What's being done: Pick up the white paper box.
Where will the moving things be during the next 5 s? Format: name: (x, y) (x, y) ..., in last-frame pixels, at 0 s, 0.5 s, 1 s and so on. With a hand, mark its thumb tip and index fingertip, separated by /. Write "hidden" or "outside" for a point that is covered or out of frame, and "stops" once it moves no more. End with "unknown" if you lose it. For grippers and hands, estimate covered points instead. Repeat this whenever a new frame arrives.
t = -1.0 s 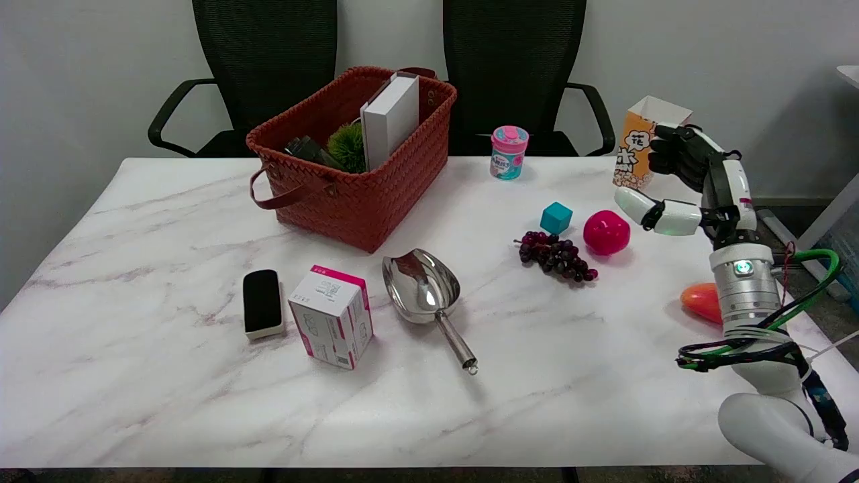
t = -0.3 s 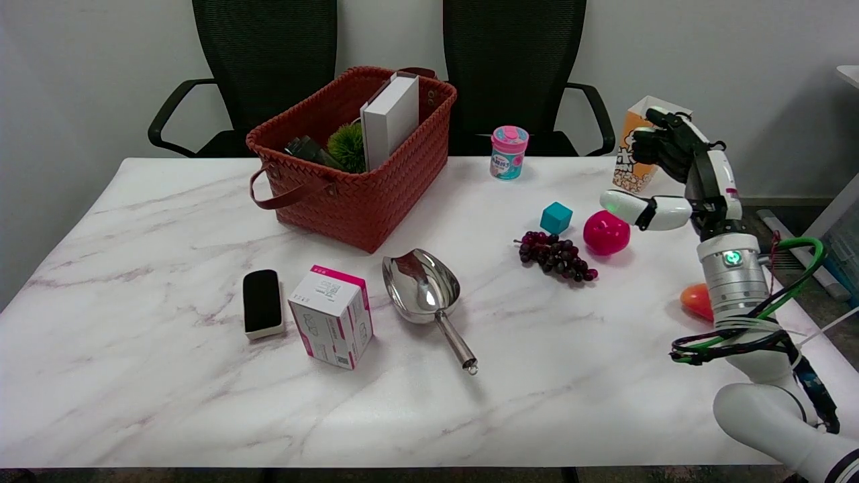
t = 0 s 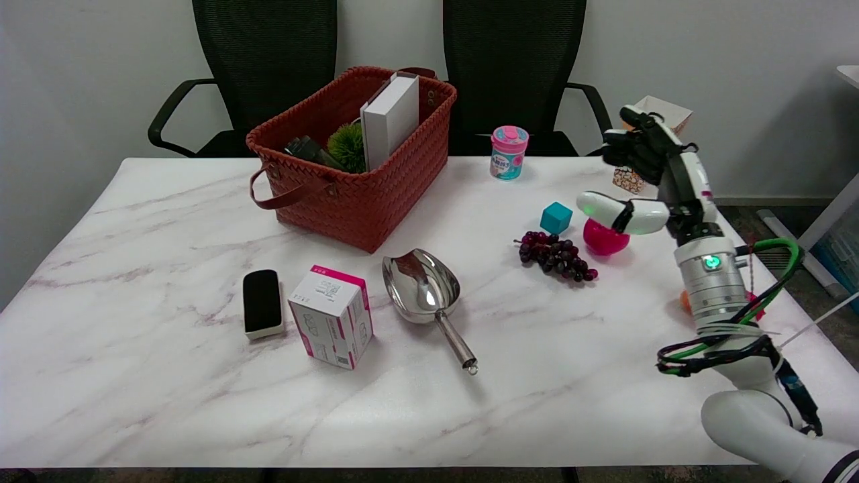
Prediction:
orange popcorn carton: (648, 145) (653, 148) (666, 156) (691, 185) (704, 203) stops
teal jar with pink lid: (507, 153) (507, 153) (507, 153) (507, 153) (507, 153) (507, 153) (516, 162) (578, 226) (641, 289) (670, 318) (669, 316)
robot hand: (577, 200)/(621, 110) (514, 235)/(552, 137) (461, 274)/(501, 169) (417, 302)/(457, 194) (384, 320)/(426, 209) (359, 335)/(403, 218) (336, 348)/(382, 226) (325, 352)/(367, 231) (315, 355)/(352, 236) (309, 360)/(343, 242) (309, 354)/(338, 268)
human hand: outside outside (706, 127)/(698, 129) outside outside outside (513, 162)/(486, 148) outside outside outside outside

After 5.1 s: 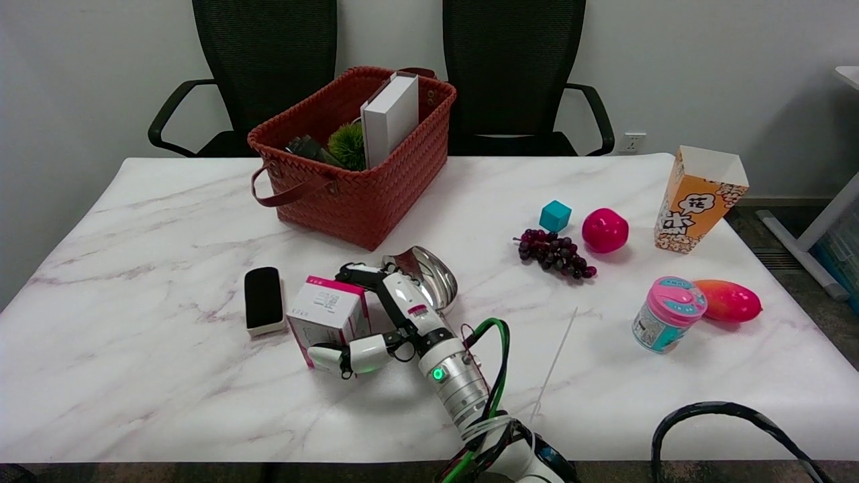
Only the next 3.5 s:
white paper box with pink trim: (329, 325) (329, 326) (326, 315) (323, 303) stops
robot hand: (309, 352)/(337, 276) (307, 349)/(337, 275) (305, 334)/(336, 263) (300, 322)/(332, 251) stops

